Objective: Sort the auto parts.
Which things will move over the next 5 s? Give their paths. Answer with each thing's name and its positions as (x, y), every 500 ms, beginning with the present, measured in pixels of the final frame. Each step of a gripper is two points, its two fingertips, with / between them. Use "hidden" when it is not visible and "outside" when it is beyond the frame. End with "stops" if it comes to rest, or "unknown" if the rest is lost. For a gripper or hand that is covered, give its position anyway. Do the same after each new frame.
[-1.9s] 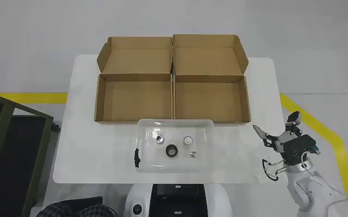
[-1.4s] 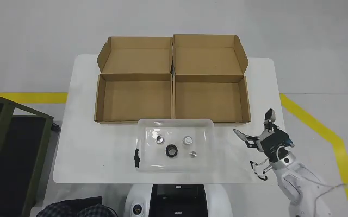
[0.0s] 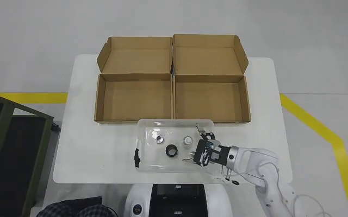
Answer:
white plastic bottle: (188, 141) (188, 141) (187, 141) (187, 139) (189, 139) (191, 138) (193, 136) (191, 136) (190, 127) (204, 110) (222, 90)
robot's right gripper: (183, 163)/(194, 126) (182, 159)/(190, 131) (184, 149)/(188, 137) (186, 144)/(189, 135) (187, 144)/(190, 135) (185, 153)/(196, 125) (184, 152)/(194, 124) (184, 141)/(187, 133) (183, 133)/(186, 122) (195, 106)/(200, 93) (220, 80)/(228, 66)

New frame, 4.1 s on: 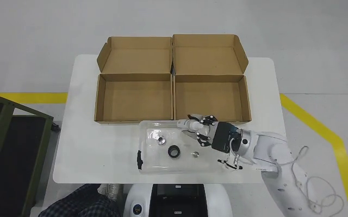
white plastic bottle: (189, 125) (207, 106) (225, 86) (244, 67) (208, 77) (195, 85) (192, 90) (190, 94) (188, 97) stops
robot's right gripper: (182, 130)/(186, 119) (200, 100)/(206, 87) (227, 76)/(235, 62) (238, 70)/(248, 55) (199, 78)/(207, 67) (189, 84)/(195, 78) (184, 91)/(190, 86) (181, 96)/(187, 90) (176, 102)/(197, 78) (183, 110)/(206, 77) (181, 148)/(194, 109)

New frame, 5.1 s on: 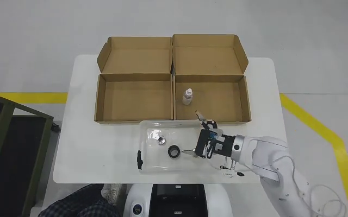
metal part with yellowish base: (195, 155) (195, 155) (195, 155) hidden hidden hidden hidden (190, 146) (187, 131) (193, 113) (200, 104)
robot's right gripper: (182, 155)/(194, 114) (194, 166)/(197, 128) (198, 166)/(199, 129) (198, 162)/(198, 135) (196, 164)/(194, 141) (196, 164)/(193, 146) (195, 158)/(194, 151) (191, 149)/(191, 146) (181, 133)/(181, 129) (189, 119)/(190, 113) (207, 101)/(209, 95)

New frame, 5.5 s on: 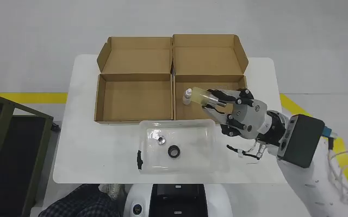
metal part with yellowish base: (207, 98) (187, 104) (197, 102) (206, 100) (207, 101) (204, 100) stops
robot's right gripper: (206, 104)/(208, 98) (185, 108)/(187, 103) (195, 106)/(196, 103) (205, 103)/(206, 100) (204, 101)/(205, 99) (201, 104)/(204, 97) (198, 107)/(207, 87) (197, 116)/(208, 86) (187, 146)/(193, 111) (178, 160)/(180, 128) (174, 162)/(175, 132)

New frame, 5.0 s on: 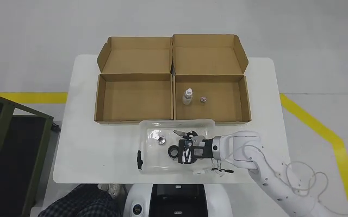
black cylindrical sleeve: (174, 151) (174, 151) (174, 148) (173, 146) (174, 139) (175, 128) (180, 113) (183, 105) (183, 102) (177, 106) (166, 109)
robot's right gripper: (174, 162)/(175, 132) (175, 165)/(176, 137) (171, 162)/(172, 143) (170, 159)/(170, 143) (171, 150)/(172, 132) (168, 142)/(171, 122) (174, 125)/(179, 102) (176, 119)/(182, 93) (178, 114)/(185, 88) (170, 121)/(176, 96) (159, 121)/(163, 100)

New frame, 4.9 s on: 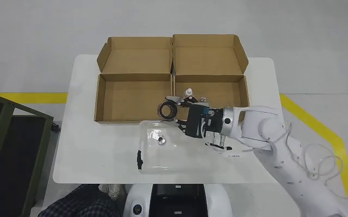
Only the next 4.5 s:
black cylindrical sleeve: (167, 111) (159, 105) (156, 102) (157, 102) (158, 104) (159, 107) stops
robot's right gripper: (161, 122)/(165, 101) (154, 115)/(158, 97) (151, 112)/(155, 96) (152, 109)/(157, 95) (154, 111)/(159, 98) (153, 113)/(157, 100) (152, 112)/(157, 97) (149, 112)/(153, 92) (156, 154)/(157, 127) (157, 157)/(158, 133)

